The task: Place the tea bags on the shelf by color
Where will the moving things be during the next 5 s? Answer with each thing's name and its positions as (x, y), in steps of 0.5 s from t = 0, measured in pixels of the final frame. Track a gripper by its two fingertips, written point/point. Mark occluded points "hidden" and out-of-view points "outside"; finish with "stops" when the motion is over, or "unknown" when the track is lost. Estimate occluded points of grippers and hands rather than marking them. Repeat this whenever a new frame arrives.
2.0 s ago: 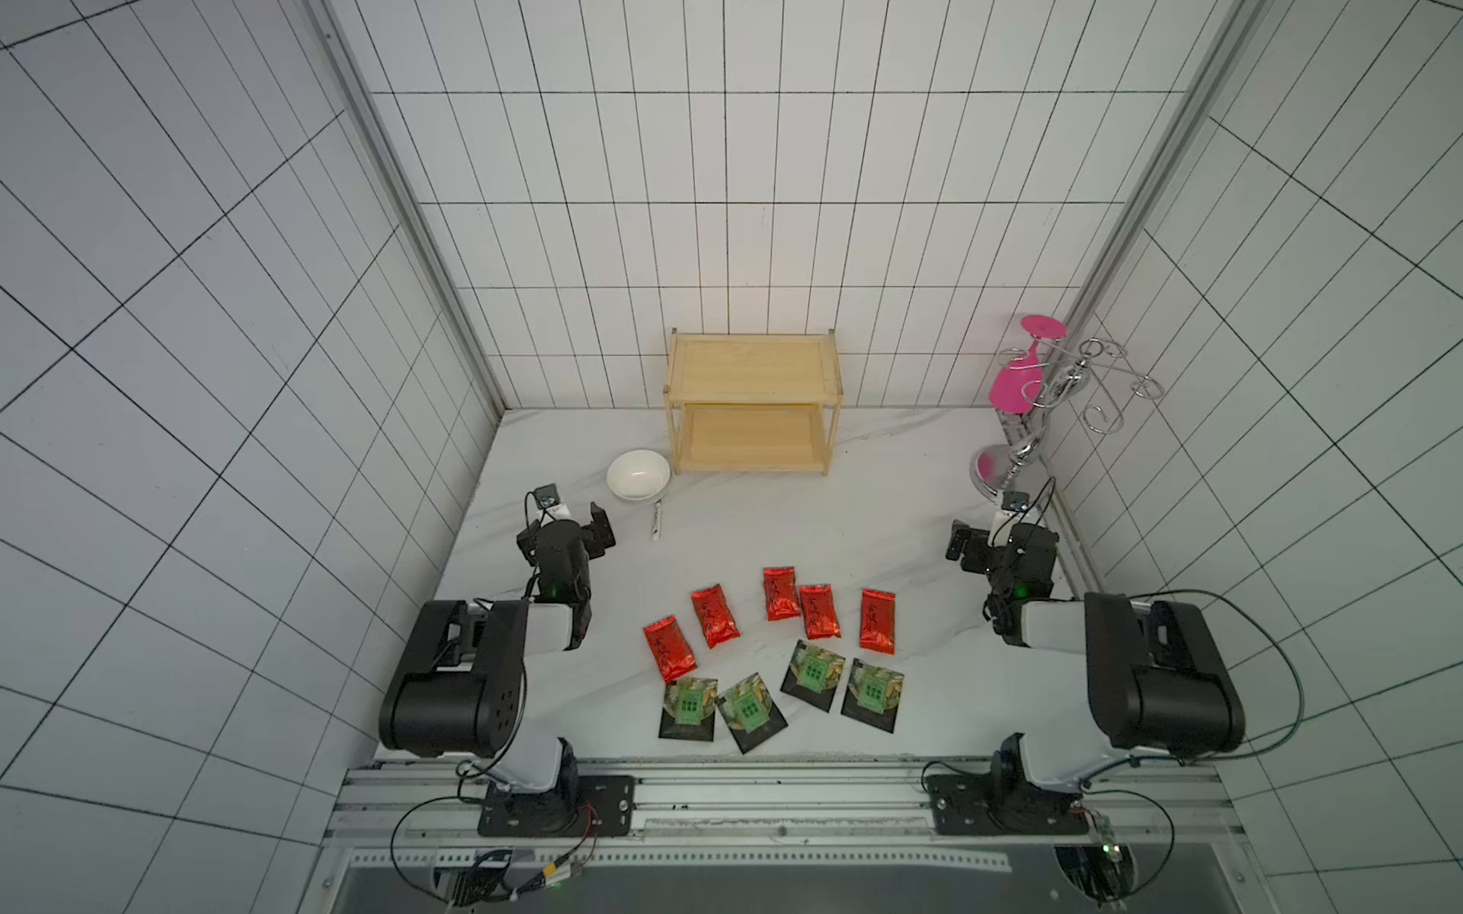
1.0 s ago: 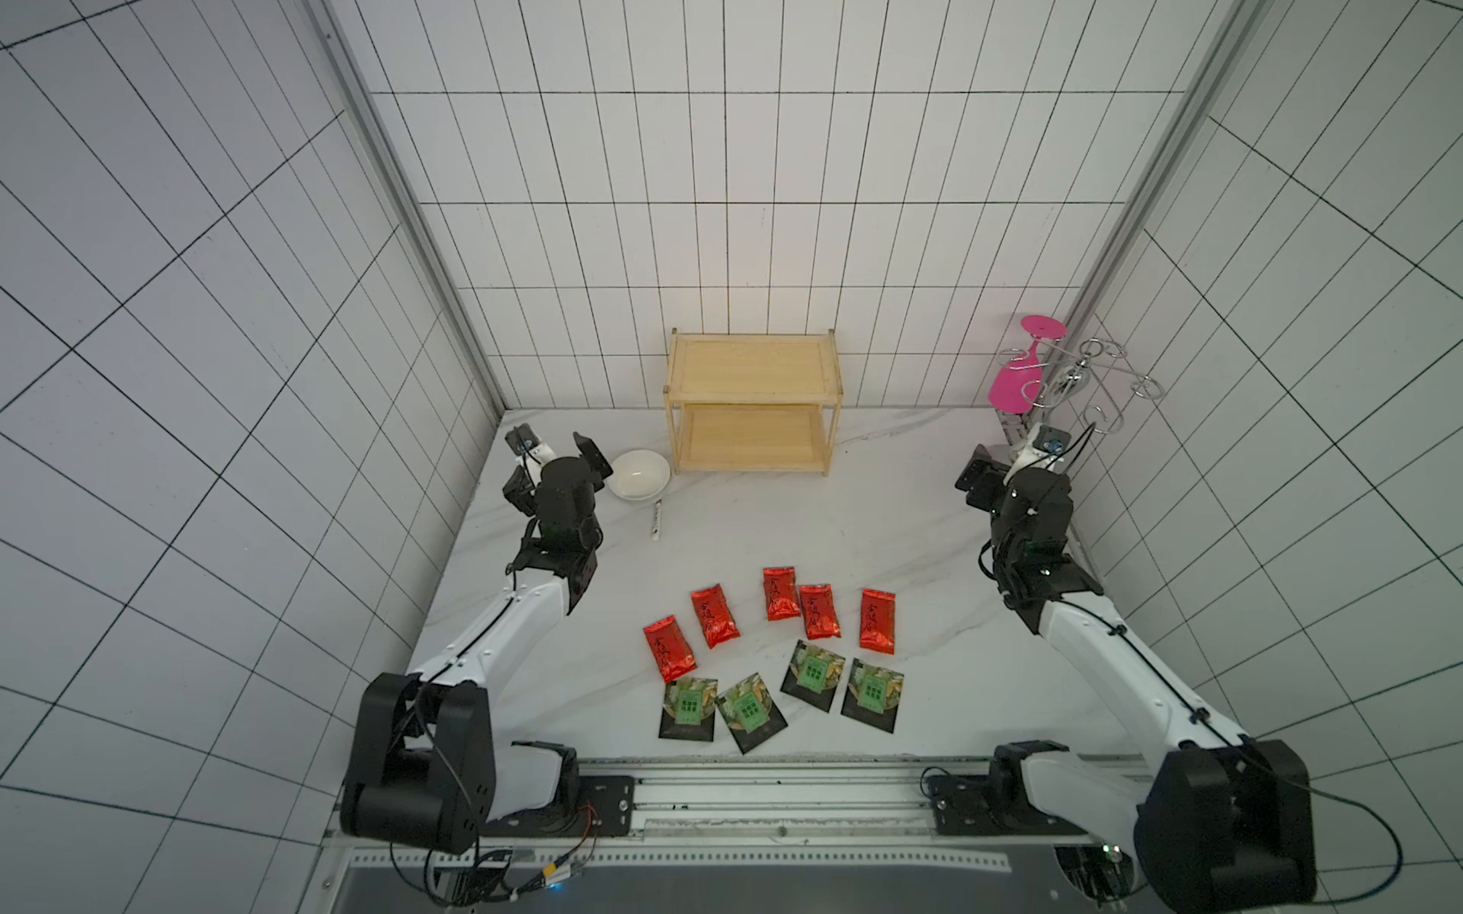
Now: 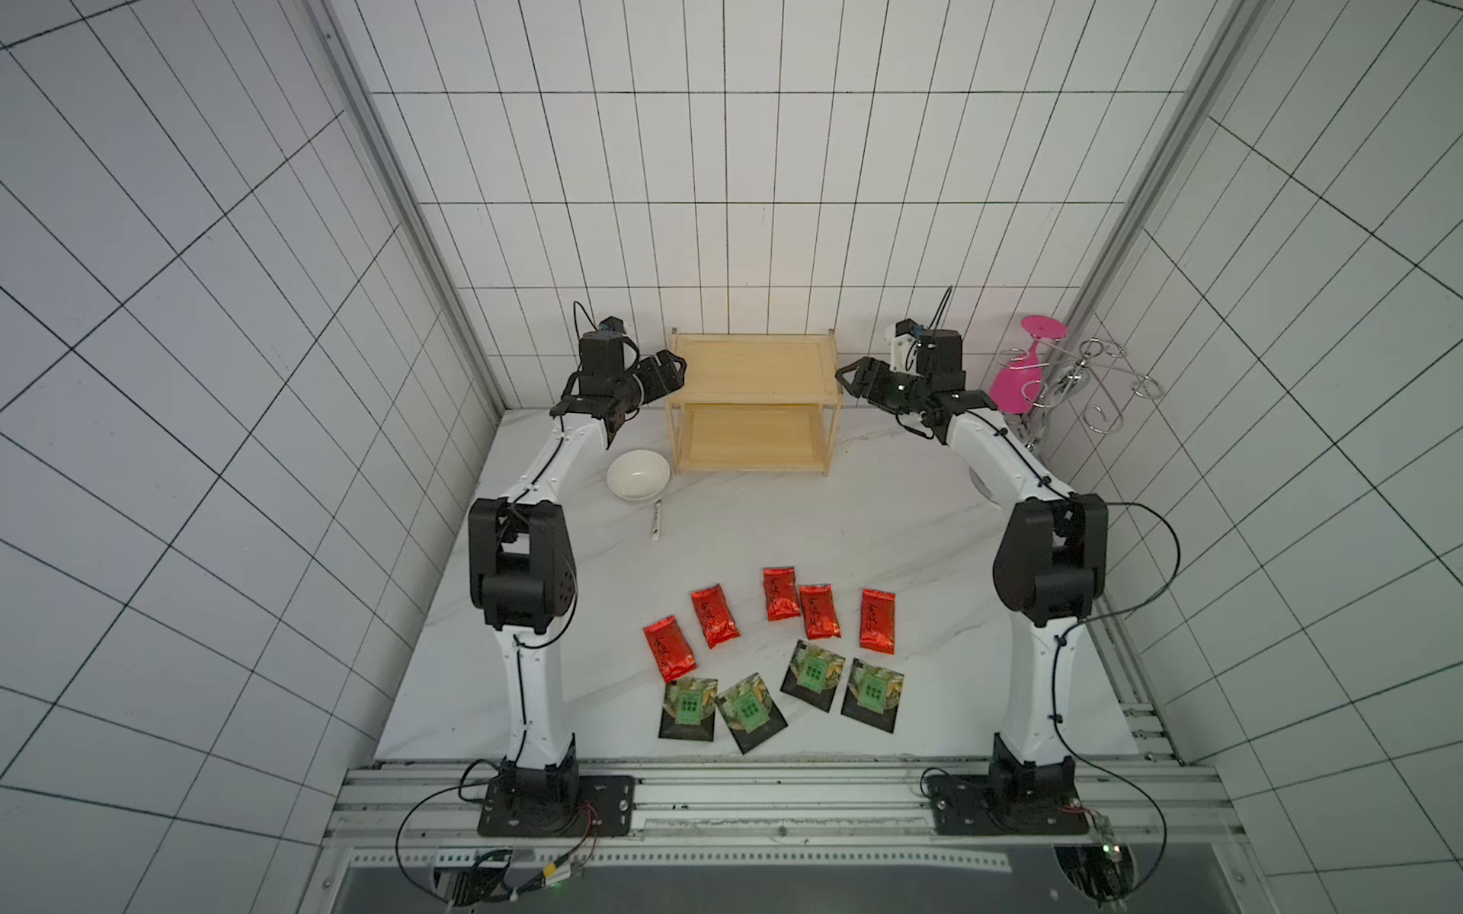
wooden two-tier shelf: (754, 402) (771, 405) (787, 416) (795, 423) stops
red tea bag: (878, 619) (878, 619) (878, 619) (878, 619) (878, 619) (878, 619) (878, 619) (878, 619) (878, 619) (881, 618) (893, 584)
robot's left gripper: (651, 380)/(687, 363) (686, 390)/(712, 378) (720, 407)/(748, 397) (717, 417)/(747, 407) (726, 420)/(757, 410) (671, 392)/(721, 380) (659, 451)/(716, 441) (651, 494)/(707, 481) (649, 509)/(705, 494) stops
robot's right gripper: (836, 372)/(858, 383) (831, 374)/(844, 382) (870, 387)/(882, 394) (872, 403)/(885, 411) (883, 403)/(896, 410) (911, 414)/(927, 424) (888, 538)/(911, 545) (860, 601)/(900, 609) (858, 613)/(894, 620) (864, 614)/(893, 620) (880, 594)/(910, 597)

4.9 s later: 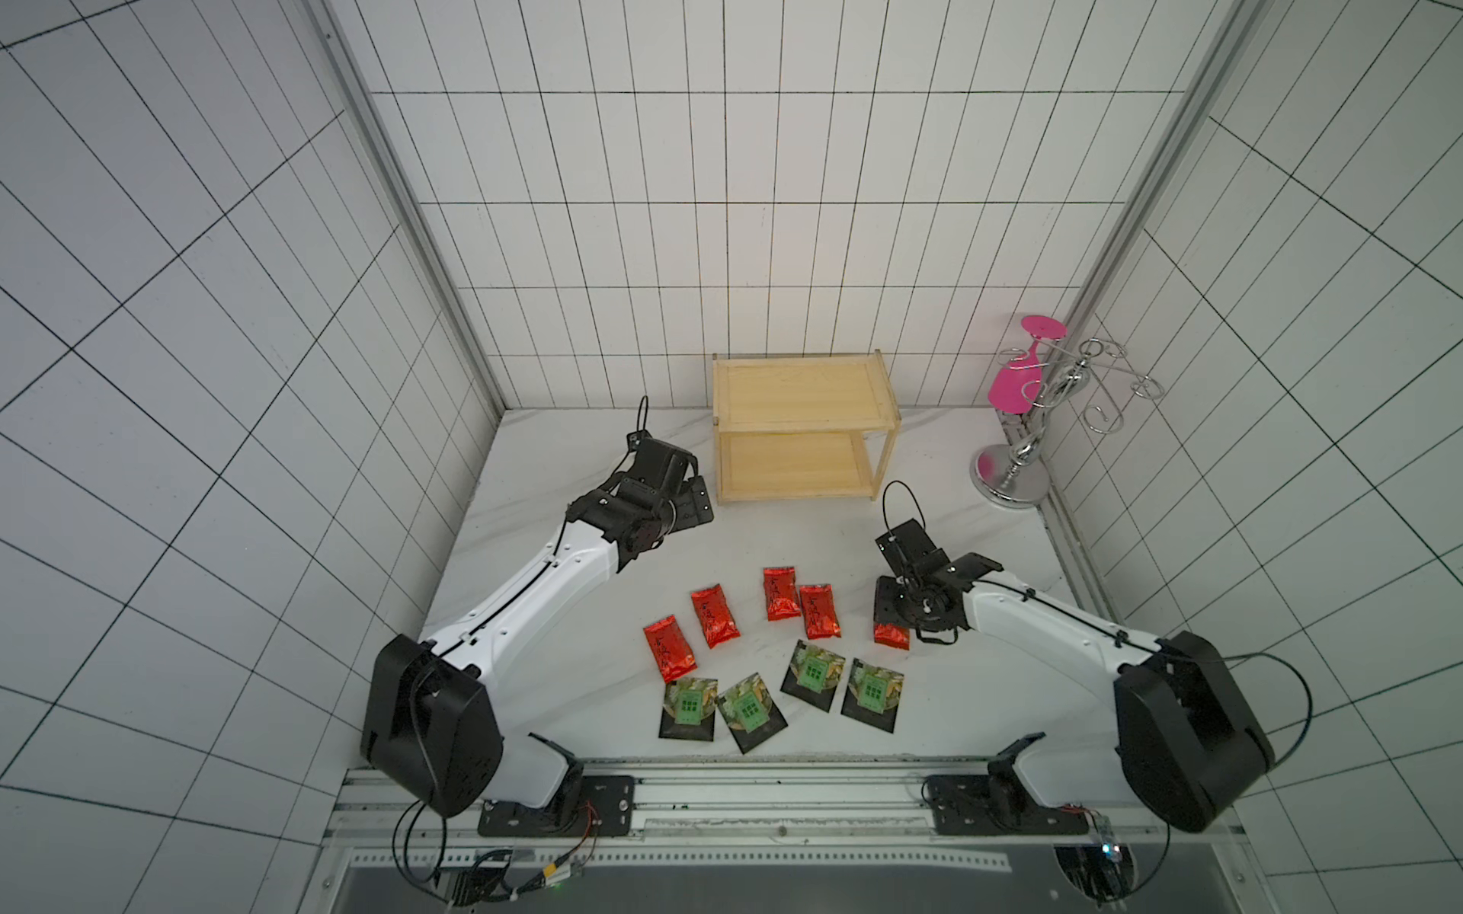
red tea bag: (892, 615) (898, 459) (883, 415) (873, 394) stops
robot's left gripper: (644, 513)/(700, 498) (650, 517)/(706, 503) (657, 510)/(712, 496) (656, 510)/(710, 497) (656, 511)/(710, 498) (649, 505)/(706, 492) (641, 532)/(698, 519) (621, 545)/(675, 524) (625, 549)/(679, 529) (632, 560)/(685, 541) (636, 560)/(689, 541)
robot's right gripper: (877, 608)/(906, 613) (885, 452)/(917, 453) (870, 396)/(899, 393) (863, 387)/(891, 384) (860, 391)/(895, 387) (876, 382)/(918, 381) (851, 524)/(890, 523) (816, 595)/(855, 592) (805, 619)/(844, 615) (803, 613)/(842, 608) (816, 596)/(856, 592)

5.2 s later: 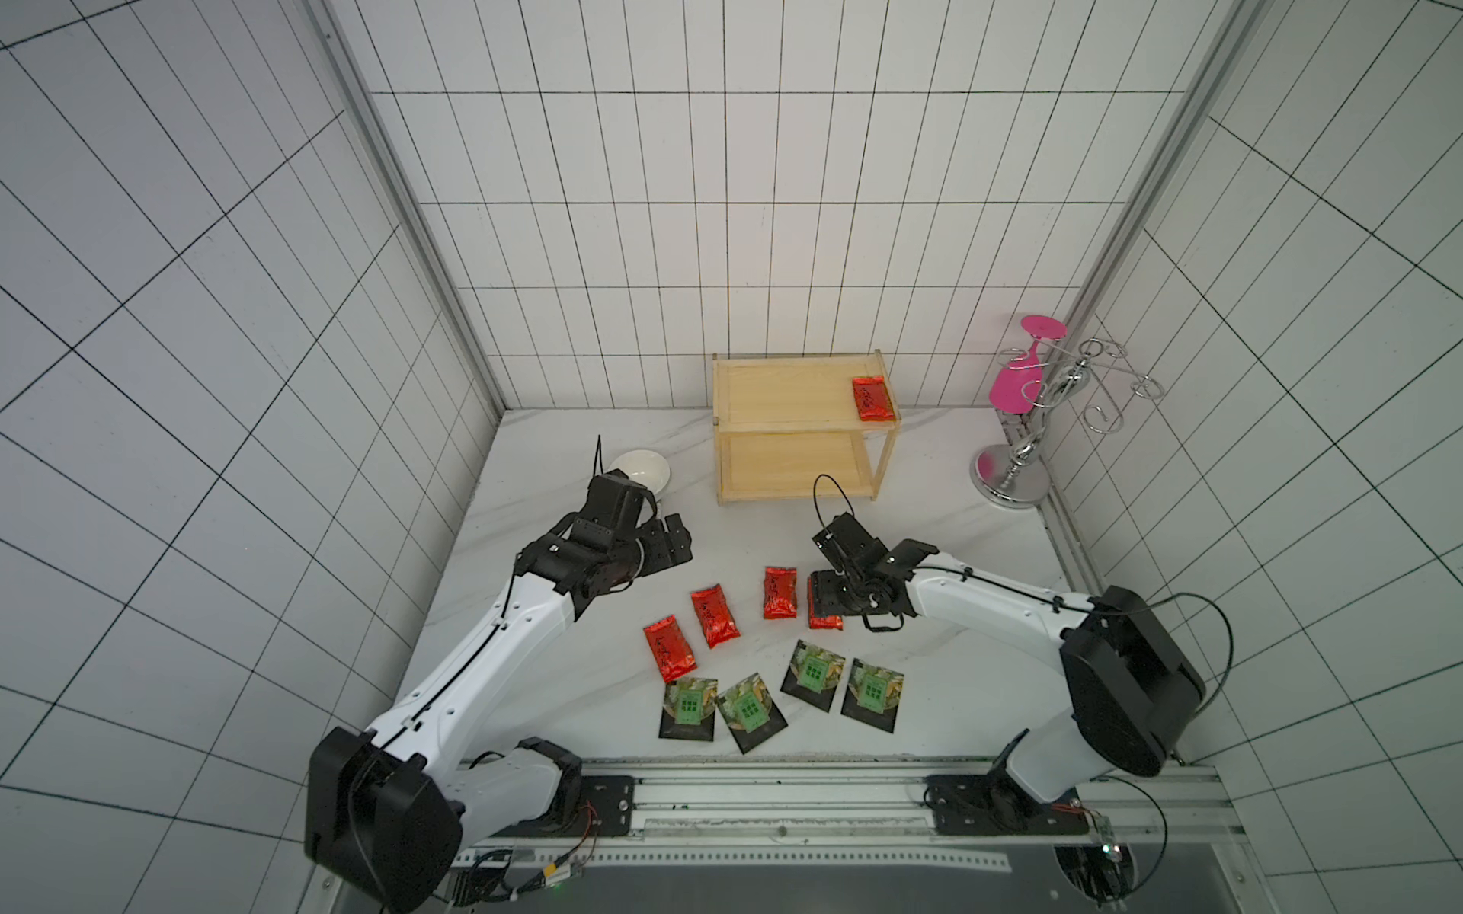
red tea bag: (823, 603) (825, 601) (827, 601) (834, 593) (845, 536) (850, 379) (846, 382) (839, 388) hidden (839, 395) (839, 395)
robot's right gripper: (815, 599)/(855, 597) (813, 603)/(852, 602) (808, 606)/(846, 605) (812, 606)/(843, 606) (830, 547)/(861, 547) (836, 384)/(868, 384) (833, 387)/(863, 385) (829, 395)/(859, 393) (824, 393)/(861, 392) (827, 383)/(870, 385) (789, 534)/(827, 535)

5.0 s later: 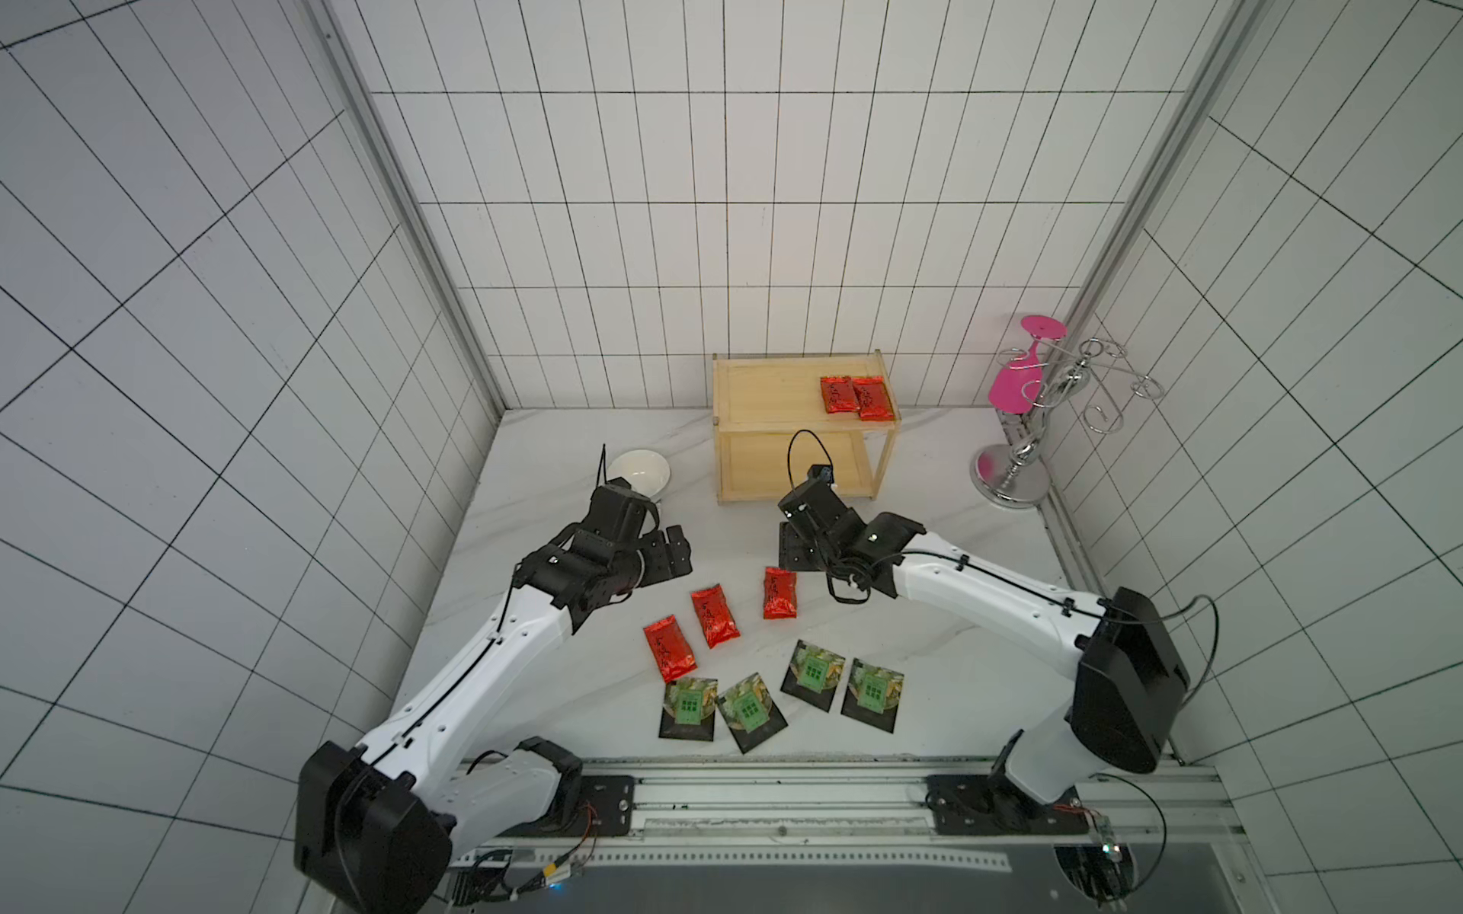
red tea bag: (779, 592) (779, 592) (780, 591) (783, 588) (788, 579) (800, 568) (817, 493) (821, 416) (813, 386) hidden (805, 388)
robot's left gripper: (633, 565)/(688, 549) (628, 574)/(683, 557) (625, 573)/(679, 555) (625, 573)/(679, 555) (627, 563)/(681, 544) (628, 556)/(682, 537) (620, 542)/(673, 521) (634, 534)/(686, 514) (642, 534)/(693, 515) (642, 535)/(693, 516) (649, 568)/(699, 547)
robot's right gripper: (784, 540)/(823, 540) (757, 589)/(802, 589) (765, 588)/(798, 589) (770, 587)/(798, 589) (775, 575)/(803, 576) (787, 571)/(815, 572) (804, 517)/(833, 519) (814, 392)/(842, 393) (799, 383)/(826, 381) stops

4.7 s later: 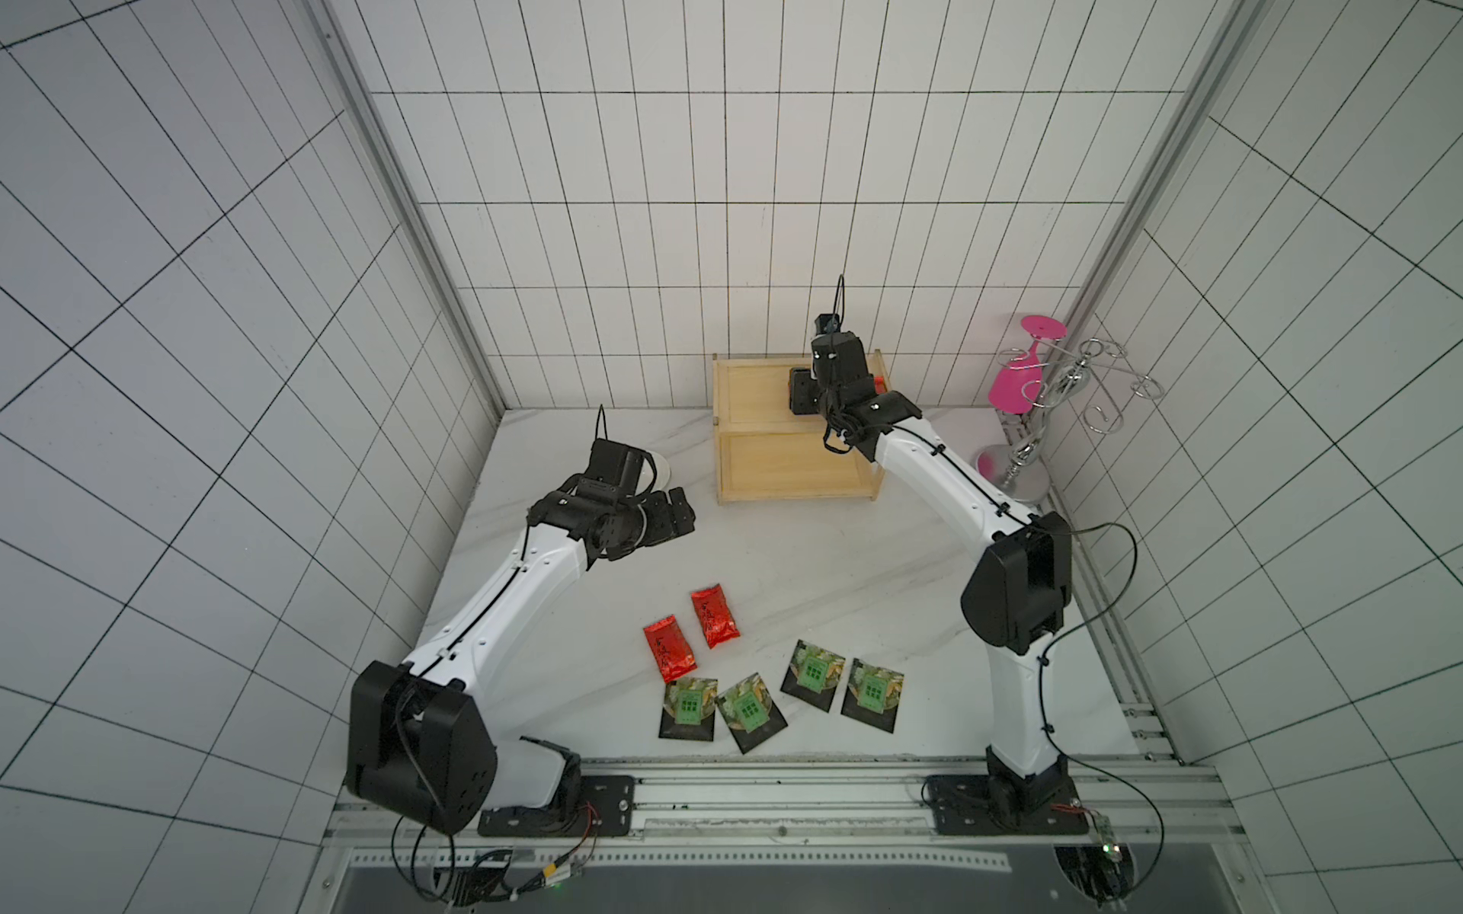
red tea bag: (716, 615) (716, 615) (716, 617) (722, 611) (728, 601) (729, 599) (730, 599) (731, 599) (731, 599) (731, 599) (733, 584)
robot's left gripper: (642, 536)/(693, 517) (661, 592)/(709, 570) (688, 632)/(734, 610) (712, 631)/(756, 613) (735, 621)/(776, 603) (697, 609)/(735, 584) (699, 609)/(736, 584) (702, 614)/(738, 589) (704, 613)/(739, 588) stops
robot's right gripper: (796, 377)/(826, 375) (778, 462)/(810, 453) (785, 553)/(815, 543) (804, 556)/(833, 549) (815, 569)/(842, 566) (794, 575)/(817, 581) (777, 584)/(791, 598) (764, 586)/(771, 595) (759, 584)/(764, 592) stops

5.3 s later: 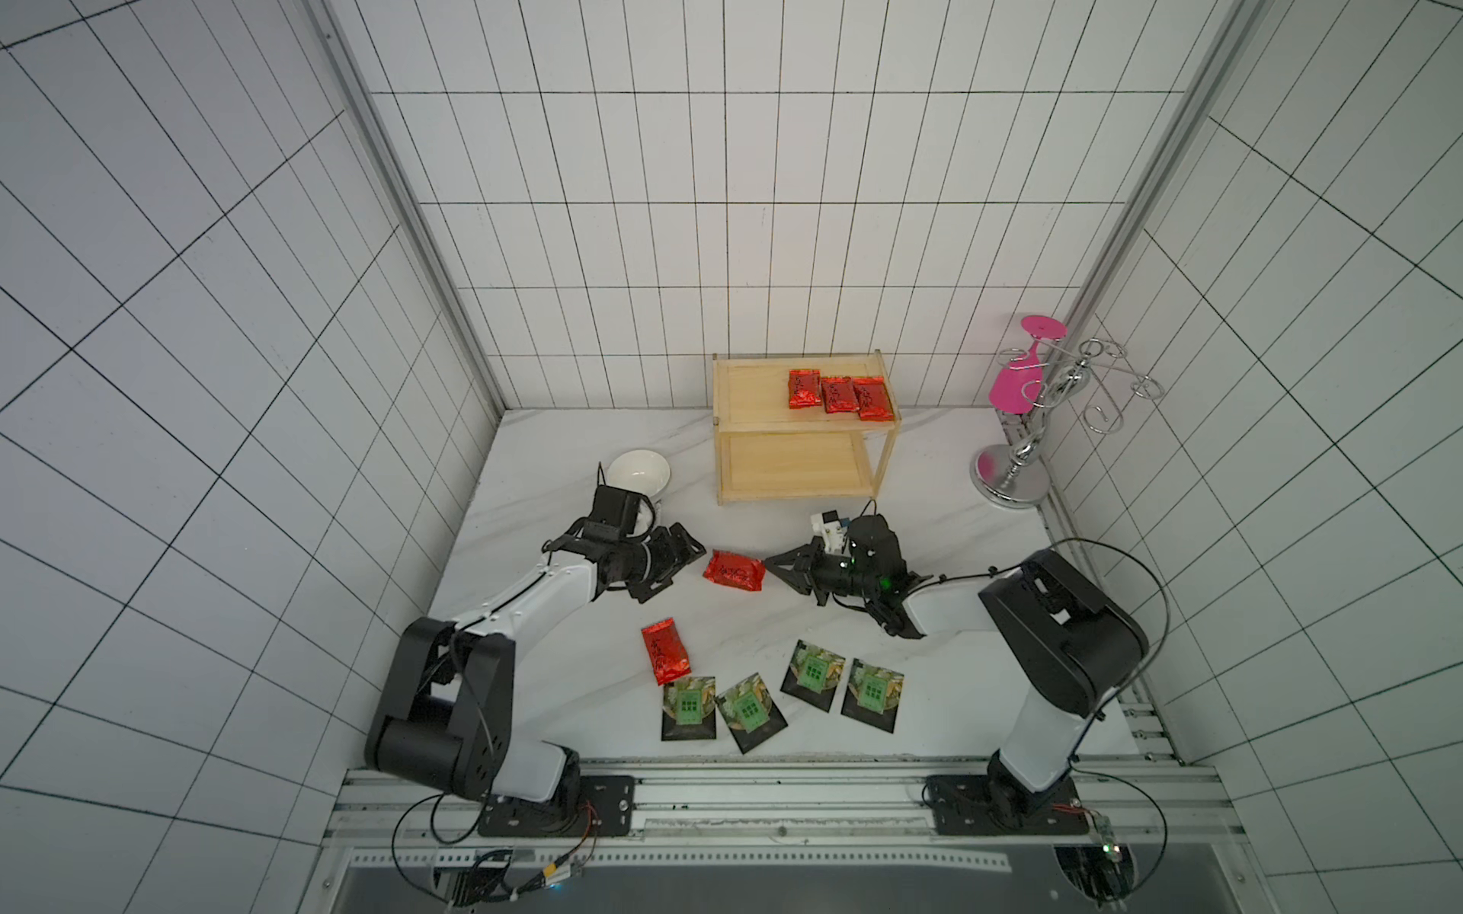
red tea bag: (734, 571) (775, 434) (778, 377) (771, 374) (771, 385) stops
robot's left gripper: (673, 580)/(705, 552) (636, 558)/(668, 528) (628, 566)/(661, 537) (627, 569)/(659, 538) (627, 570)/(658, 540) (627, 571)/(658, 541) (623, 571)/(654, 540) (622, 577)/(656, 546) (636, 618)/(687, 598) (638, 650)/(688, 629) (647, 661)/(683, 646)
robot's right gripper: (764, 564)/(765, 564) (810, 442)/(811, 443) (804, 386)/(804, 387) (791, 378)/(791, 379) (789, 387)/(789, 387) (785, 385)/(786, 390) (777, 377)/(782, 392) (790, 367)/(800, 385) (804, 514)/(827, 516) (814, 522)/(832, 523) (817, 527)/(833, 528)

